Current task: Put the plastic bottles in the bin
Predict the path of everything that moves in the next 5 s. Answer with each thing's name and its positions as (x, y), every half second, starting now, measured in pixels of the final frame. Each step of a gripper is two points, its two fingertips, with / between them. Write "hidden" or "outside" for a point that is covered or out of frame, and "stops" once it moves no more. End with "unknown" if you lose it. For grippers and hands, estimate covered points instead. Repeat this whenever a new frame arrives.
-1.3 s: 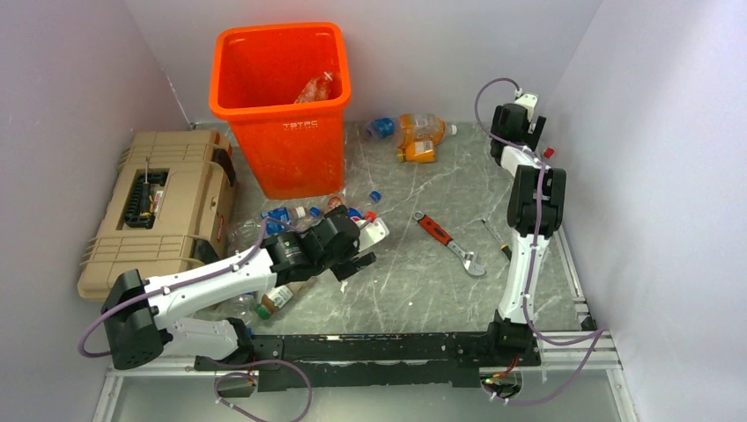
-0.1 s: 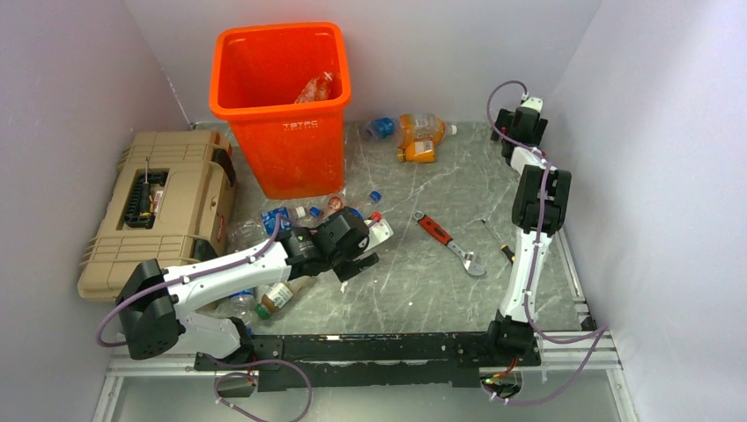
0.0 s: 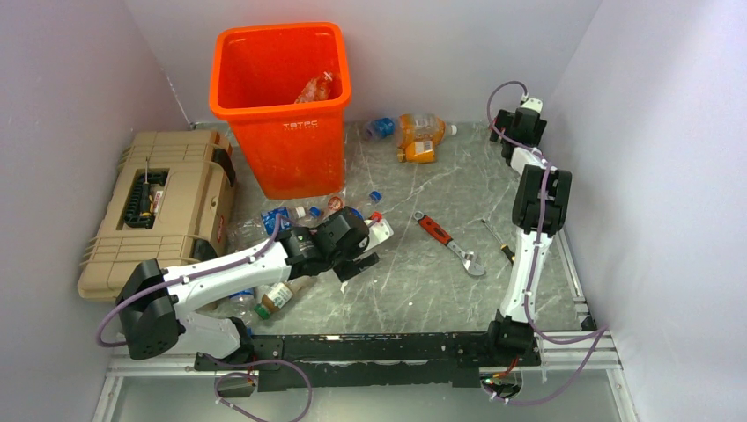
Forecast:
large clear bottle with red label and red cap: (516, 133) (513, 132) (511, 131) (509, 131) (508, 131) (506, 131) (505, 131) (505, 130) (505, 132) (498, 117) (458, 160)
robot's right gripper: (497, 133)/(524, 141) (473, 133)/(500, 139) (503, 115)/(530, 125) (501, 133)/(527, 142) (500, 139)/(520, 156) (498, 127)/(500, 153) (503, 123)/(499, 148) (501, 121)/(498, 140) (499, 129)/(498, 140) (492, 117)/(493, 129) (436, 150)/(444, 156)

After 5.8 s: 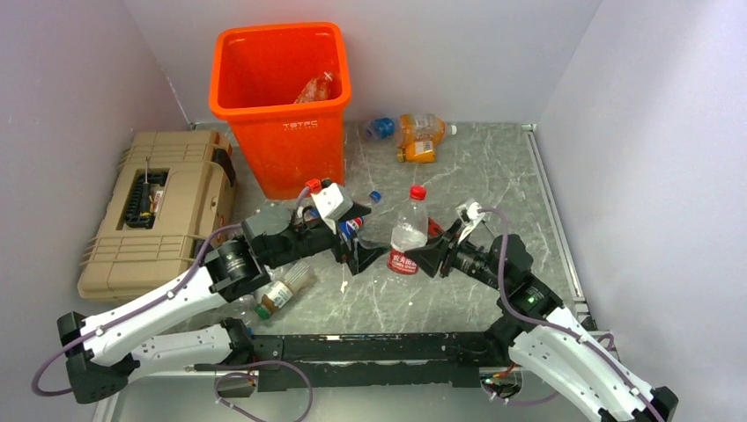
large clear bottle with red label and red cap: (409, 232) (399, 247) (399, 247) (399, 246) (395, 241) (369, 198) (328, 130) (287, 62) (280, 63) (294, 82) (298, 91)
robot's left gripper: (372, 210)/(391, 245) (396, 194)/(419, 221) (395, 199)/(418, 218) (408, 208)/(417, 215) (407, 205)/(415, 213) (403, 206)/(406, 220) (400, 212)/(401, 227) (275, 9)/(294, 17) (244, 18)/(258, 18) (289, 57)/(300, 58) (293, 65)/(319, 75)
robot's right gripper: (406, 251)/(413, 243) (399, 265)/(405, 256) (399, 265)/(405, 255) (399, 265)/(404, 255) (394, 271)/(409, 247) (393, 266)/(401, 236) (394, 276)/(393, 240) (421, 245)/(436, 221) (396, 259)/(412, 246) stops

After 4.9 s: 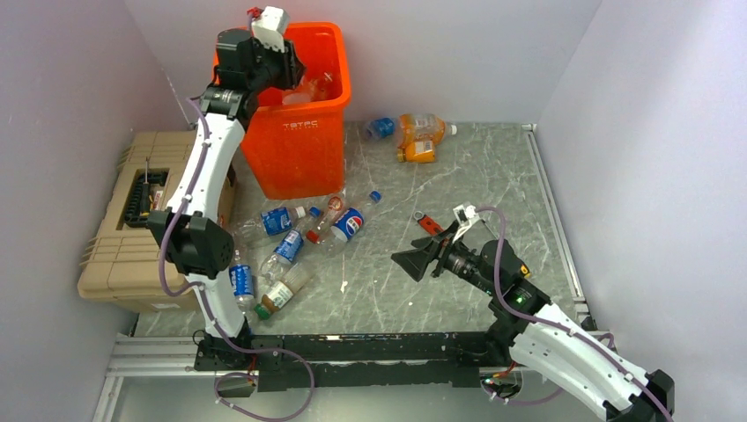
Pepsi bottle with blue cap: (351, 220) (351, 220) (351, 220) (351, 220) (351, 221) (350, 222) (347, 223) (344, 225) (348, 231) (379, 253) (383, 253)
robot's left gripper: (295, 65)/(307, 68) (276, 46)/(314, 57) (269, 111)/(304, 137) (299, 220)/(325, 238) (287, 223)/(317, 234) stops
robot's right gripper: (393, 254)/(411, 241) (398, 248)/(420, 236) (421, 213)/(449, 218) (388, 229)/(416, 233) (359, 215)/(382, 228) (351, 211)/(371, 226) (341, 210)/(359, 225) (340, 212)/(355, 226) (347, 222)/(355, 227) (375, 249)/(386, 248) (371, 264)/(394, 257)

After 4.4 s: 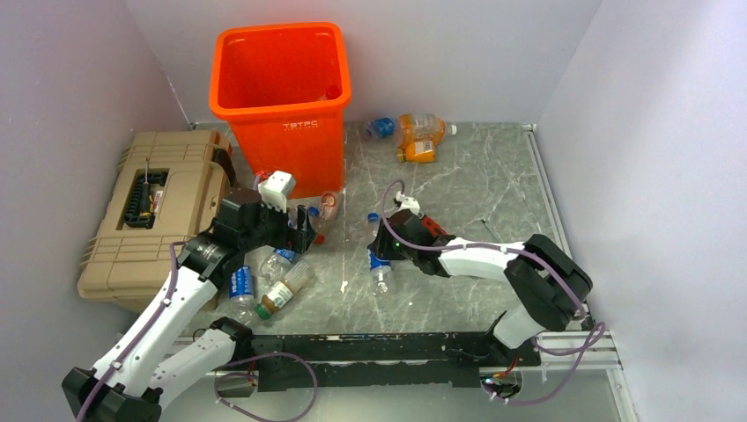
Pepsi bottle with blue cap: (378, 253) (382, 253) (387, 253) (383, 247) (381, 244) (378, 241) (377, 240) (368, 232) (336, 203) (303, 139) (285, 59)
robot's left gripper: (286, 223)/(315, 233) (284, 222)/(314, 233) (284, 223)/(315, 233) (306, 201)/(332, 211) (350, 188)/(362, 198) (369, 195)/(381, 206) (378, 202)/(383, 207) (371, 200)/(377, 205) (327, 160)/(337, 168) (281, 110)/(296, 119) (269, 6)/(289, 14)
robot's right gripper: (373, 247)/(384, 247) (370, 264)/(394, 257) (386, 269)/(400, 264) (373, 260)/(382, 250) (369, 256)/(375, 246) (366, 253)/(372, 243) (364, 255)/(370, 245) (354, 265)/(367, 244) (367, 257)/(379, 230) (370, 260)/(386, 239) (375, 260)/(394, 242)

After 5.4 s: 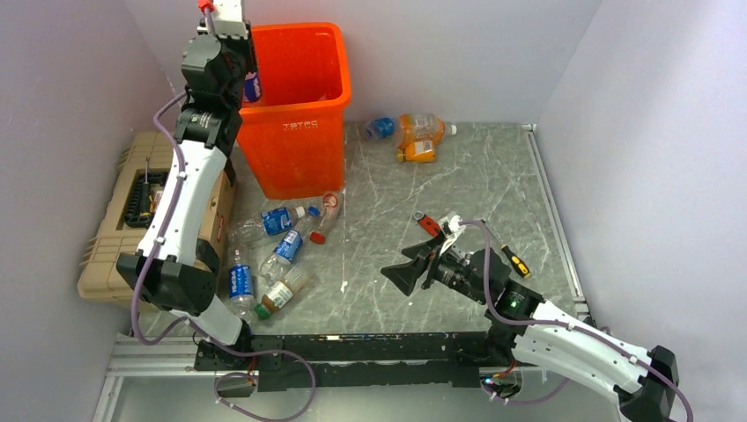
Pepsi bottle with blue cap: (249, 79) (268, 89) (282, 93) hidden hidden hidden hidden hidden hidden hidden hidden
small clear bottle with wide red cap: (327, 216) (327, 216) (327, 216) (327, 216) (327, 215) (327, 213) (328, 211) (329, 210) (342, 217) (361, 230) (367, 224)
robot's left gripper: (232, 33)/(247, 34) (268, 83)/(280, 83) (261, 87)/(296, 86) (248, 93)/(289, 110) (271, 229)/(300, 247) (262, 231)/(294, 241) (258, 230)/(291, 241) (259, 231)/(292, 241) (260, 232)/(293, 241) (269, 228)/(300, 237) (328, 224)/(341, 230)
robot's right gripper: (382, 268)/(402, 250) (385, 272)/(405, 255) (383, 273)/(405, 257) (380, 262)/(405, 251) (353, 242)/(380, 242) (320, 241)/(345, 241) (318, 212)/(342, 216) (321, 203)/(344, 209) (334, 205)/(347, 210) (367, 230)/(377, 230) (376, 221)/(382, 217)

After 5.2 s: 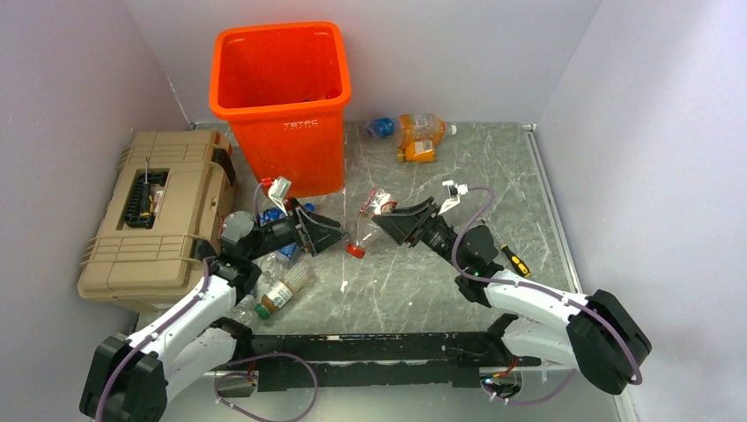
small clear bottle with wide red cap: (369, 222) (363, 222) (361, 217) (354, 204) (346, 203) (363, 233) (367, 242) (366, 242) (382, 234) (407, 222) (402, 222)
robot's left gripper: (339, 223)/(348, 233) (349, 231)/(354, 245) (357, 246)/(359, 252) (342, 221)/(348, 232) (327, 206)/(331, 224) (343, 211)/(337, 221) (350, 213)/(342, 222) (348, 215)/(340, 224) (350, 208)/(339, 236) (354, 182)/(381, 211) (383, 187)/(405, 199)
robot's right gripper: (373, 216)/(377, 212) (364, 215)/(366, 211) (364, 215)/(366, 210) (381, 219)/(395, 201) (414, 216)/(438, 200) (390, 224)/(413, 206) (368, 237)/(388, 221) (353, 258)/(370, 244) (371, 253)/(384, 241) (391, 245)/(403, 232) (383, 242)/(394, 229)

